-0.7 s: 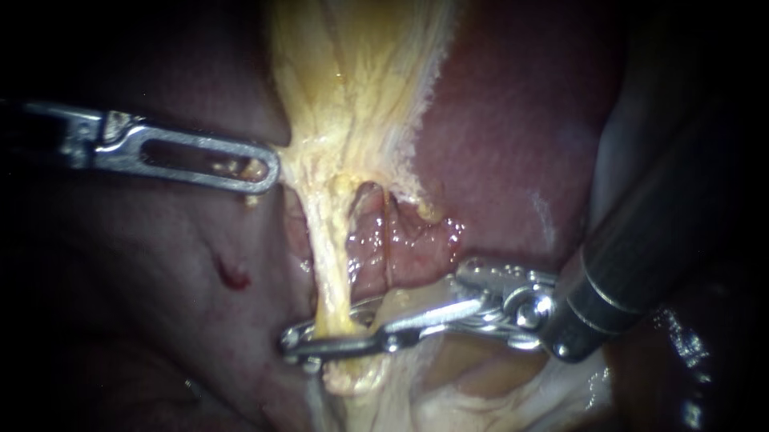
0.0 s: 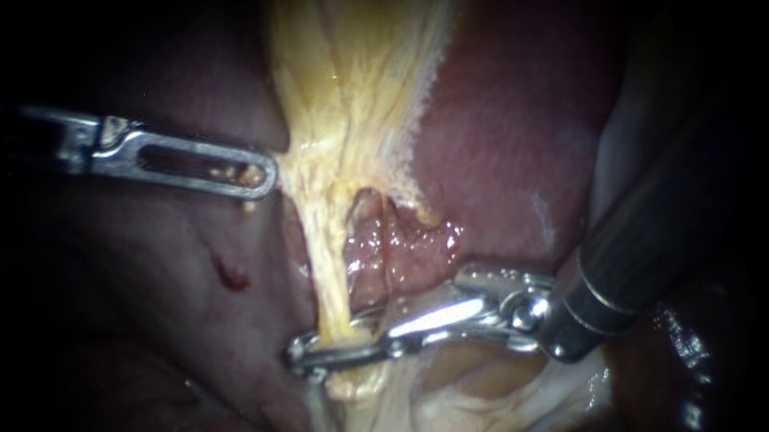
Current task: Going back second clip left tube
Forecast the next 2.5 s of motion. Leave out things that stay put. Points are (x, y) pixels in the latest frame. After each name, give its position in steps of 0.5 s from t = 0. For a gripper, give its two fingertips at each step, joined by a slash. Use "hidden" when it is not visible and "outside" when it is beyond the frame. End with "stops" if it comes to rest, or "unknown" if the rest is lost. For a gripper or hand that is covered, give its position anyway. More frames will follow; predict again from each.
white surgical clip: (333, 344) (334, 320) (335, 296) (329, 299) (333, 300) (338, 301)
left gripper: (275, 173)/(273, 179) (275, 170)/(273, 176) (275, 167)/(273, 173) (273, 166)/(270, 172) (281, 170)/(278, 176) (292, 174)/(290, 180)
right gripper: (290, 344)/(294, 362) (295, 310)/(302, 353) (300, 276)/(309, 343) (365, 253)/(369, 326) (428, 228)/(435, 306) (478, 208)/(487, 290)

